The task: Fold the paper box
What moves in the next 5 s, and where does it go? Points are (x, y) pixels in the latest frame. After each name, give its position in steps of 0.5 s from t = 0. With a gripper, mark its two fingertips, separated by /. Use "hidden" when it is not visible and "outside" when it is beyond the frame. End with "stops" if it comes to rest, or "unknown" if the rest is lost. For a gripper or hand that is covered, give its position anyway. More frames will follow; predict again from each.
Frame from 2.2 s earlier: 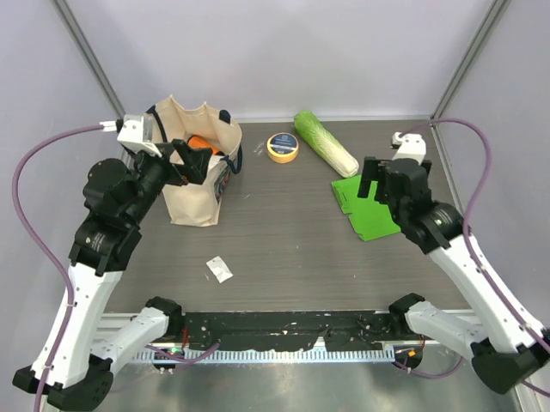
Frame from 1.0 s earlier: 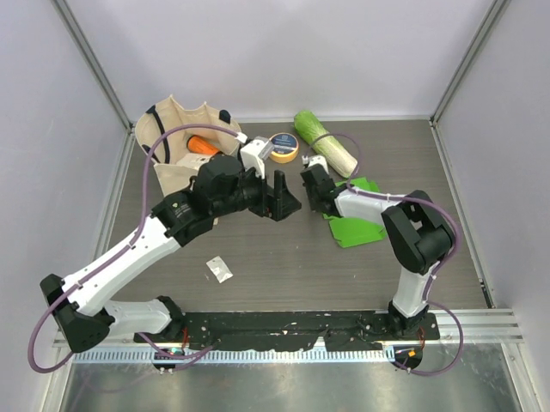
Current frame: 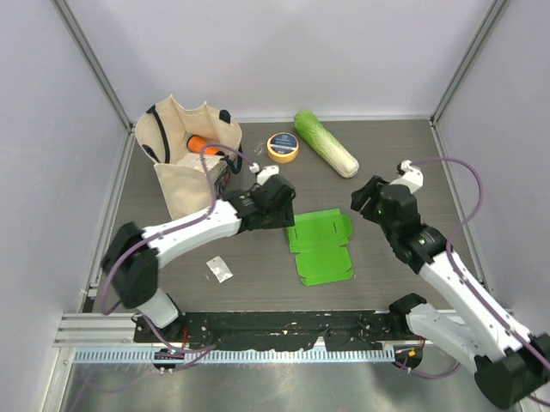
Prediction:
green paper box: (321, 246) (312, 250) (304, 254) (291, 263) (288, 266) (289, 263) (287, 243) (285, 228) (284, 221) stops
robot's left gripper: (272, 222)/(291, 220) (285, 237)/(295, 236) (280, 231)/(280, 231) (273, 237)/(273, 237) (269, 237)/(269, 238) (263, 227)/(274, 246) (276, 174)/(287, 178) (281, 158)/(282, 159) (281, 165)/(281, 167) (285, 172)/(285, 176) (288, 176)/(288, 176)
robot's right gripper: (353, 195)/(370, 202) (360, 210)/(377, 216) (334, 221)/(350, 220) (298, 223)/(306, 216) (295, 240)/(297, 234) (294, 238)/(294, 238) (295, 224)/(295, 223) (290, 200)/(290, 199) (290, 195)/(290, 195) (289, 189)/(289, 188) (288, 191)/(288, 190)

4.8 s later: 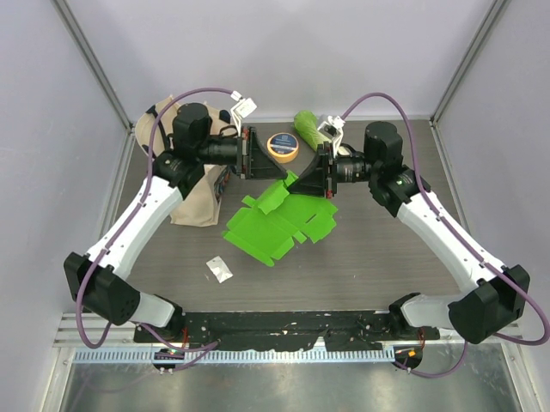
green paper box: (280, 220) (279, 221) (285, 217) (287, 215) (289, 216) (293, 217) (296, 219) (301, 244) (300, 243) (297, 234) (295, 233)
robot's left gripper: (288, 175)/(288, 176) (269, 169)/(275, 174) (248, 186)/(249, 187) (257, 189)/(257, 190) (265, 199)/(264, 201) (270, 204)/(270, 205) (244, 190)/(263, 197) (267, 216)/(286, 222) (273, 216)/(274, 216) (265, 214)/(265, 214) (264, 213)/(264, 213)
robot's right gripper: (288, 189)/(288, 189) (289, 191)/(289, 191) (300, 185)/(300, 185) (299, 183)/(299, 183) (299, 183)/(299, 182) (300, 184)/(300, 183) (300, 187)/(300, 187) (296, 218)/(296, 218) (296, 218)/(297, 218) (300, 206)/(318, 197) (288, 182)/(304, 202)

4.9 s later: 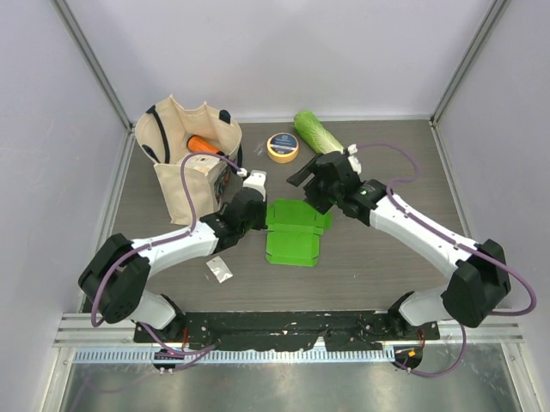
robot's left gripper: (264, 213)/(265, 213) (260, 214)/(260, 214) (260, 213)/(260, 213) (258, 215)/(259, 215) (259, 214)/(259, 214) (259, 217)/(260, 217) (260, 221)/(264, 222) (269, 229)/(271, 229) (279, 224)/(279, 225) (273, 228)/(280, 229) (251, 220)/(260, 221)
robot's right gripper: (290, 180)/(306, 199) (291, 190)/(295, 210) (290, 199)/(292, 210) (290, 202)/(292, 211) (290, 202)/(291, 209) (292, 207)/(292, 207) (295, 212)/(295, 213) (296, 210)/(296, 210) (300, 205)/(300, 205) (297, 208)/(297, 208) (293, 209)/(293, 210)

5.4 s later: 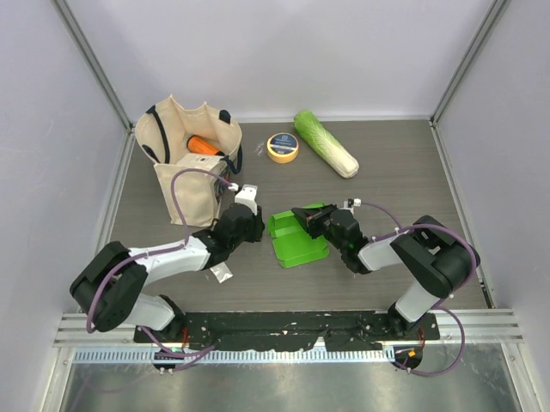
green paper box: (299, 234) (300, 236) (301, 237) (303, 238) (306, 240) (309, 248) (306, 234) (302, 221) (300, 221) (296, 211) (294, 207)
robot's left gripper: (257, 224)/(264, 225) (270, 228)/(276, 230) (270, 228)/(277, 231) (268, 230)/(277, 232) (270, 230)/(278, 233) (271, 236)/(279, 239) (262, 225)/(276, 229) (242, 207)/(251, 206) (254, 216)/(263, 216) (258, 222)/(265, 221) (275, 231)/(276, 231)
robot's right gripper: (293, 211)/(293, 211) (292, 210)/(292, 211) (293, 211)/(293, 213) (293, 213)/(293, 214) (293, 216)/(294, 217) (297, 225)/(297, 225) (291, 209)/(291, 210) (289, 200)/(289, 200) (289, 208)/(289, 208) (285, 187)/(285, 187) (284, 186)/(284, 186)

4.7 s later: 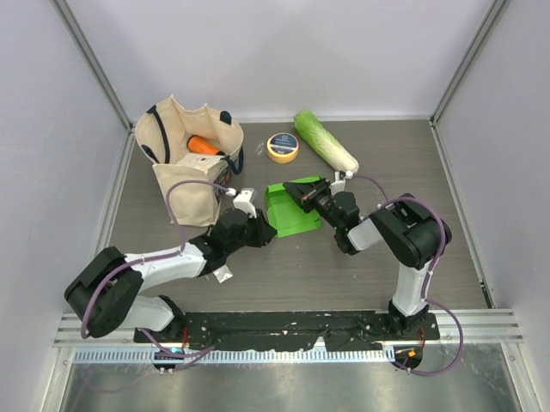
green paper box: (294, 206) (294, 208) (292, 208) (293, 209) (294, 209) (296, 210) (301, 216) (306, 220) (307, 217) (309, 220) (311, 222)
robot's left gripper: (271, 229)/(275, 229) (274, 233)/(274, 233) (271, 228)/(272, 228) (262, 226)/(267, 226) (238, 204)/(246, 203) (248, 202)/(255, 202) (260, 202)/(264, 203) (272, 214)/(277, 215) (271, 212)/(279, 214) (273, 212)/(282, 214) (276, 216)/(289, 220)
robot's right gripper: (284, 185)/(284, 185) (284, 186)/(284, 186) (289, 207)/(289, 207) (286, 188)/(286, 189) (288, 194)/(289, 194) (291, 191)/(291, 191) (294, 192)/(294, 193) (296, 196)/(296, 196) (297, 194)/(297, 195) (298, 200)/(298, 200) (299, 201)/(299, 201)

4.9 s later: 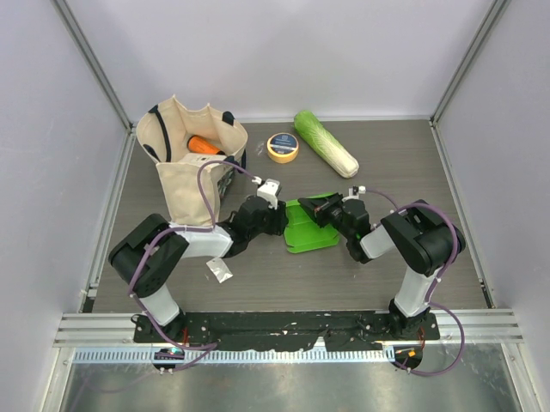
green paper box: (311, 222) (308, 221) (305, 219) (303, 217) (301, 216) (297, 218) (285, 217) (282, 221) stops
robot's left gripper: (276, 216)/(288, 220) (275, 214)/(286, 217) (269, 210)/(281, 213) (268, 207)/(281, 209) (274, 203)/(281, 204) (273, 198)/(274, 198) (259, 203)/(260, 203) (256, 206)/(257, 206) stops
robot's right gripper: (299, 201)/(299, 201) (297, 200)/(297, 200) (295, 200)/(295, 201) (293, 197)/(293, 198) (292, 196)/(292, 197) (289, 197)/(289, 198) (295, 198)/(301, 211) (299, 188)/(311, 191) (296, 200)/(308, 202) (291, 201)/(302, 204) (293, 202)/(301, 208)

